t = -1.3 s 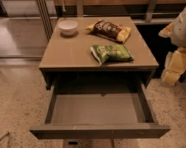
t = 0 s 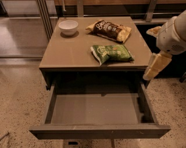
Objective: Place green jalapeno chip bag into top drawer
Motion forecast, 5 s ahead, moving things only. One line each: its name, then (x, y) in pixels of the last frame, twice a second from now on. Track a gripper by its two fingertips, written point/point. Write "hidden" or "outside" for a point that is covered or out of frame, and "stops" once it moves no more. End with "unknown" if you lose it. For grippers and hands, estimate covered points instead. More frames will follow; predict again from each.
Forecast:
green jalapeno chip bag: (112, 54) (112, 54) (112, 54) (112, 54) (112, 53) (113, 53) (113, 53) (114, 61) (118, 77) (119, 81) (120, 91)
robot gripper: (147, 32)/(145, 79) (133, 25)/(128, 67) (123, 26)/(117, 62) (116, 32)/(111, 59) (114, 39)/(111, 57) (113, 46)/(111, 56) (112, 49)/(111, 55) (114, 55)/(113, 61) (118, 66)/(118, 73) (118, 72)/(119, 78) (119, 83)/(121, 88)

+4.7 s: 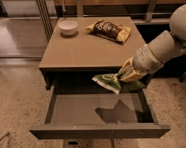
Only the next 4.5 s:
green jalapeno chip bag: (119, 83) (119, 92) (116, 94) (116, 94) (114, 95) (110, 96) (108, 97) stops
robot gripper: (118, 73)/(119, 80) (118, 84)/(120, 90) (116, 88)/(118, 94) (115, 89)/(117, 94) (116, 88)/(117, 95) (112, 90)/(114, 96) (110, 92)/(111, 98) (110, 92)/(111, 98) (110, 92)/(111, 98) (108, 81)/(117, 109)

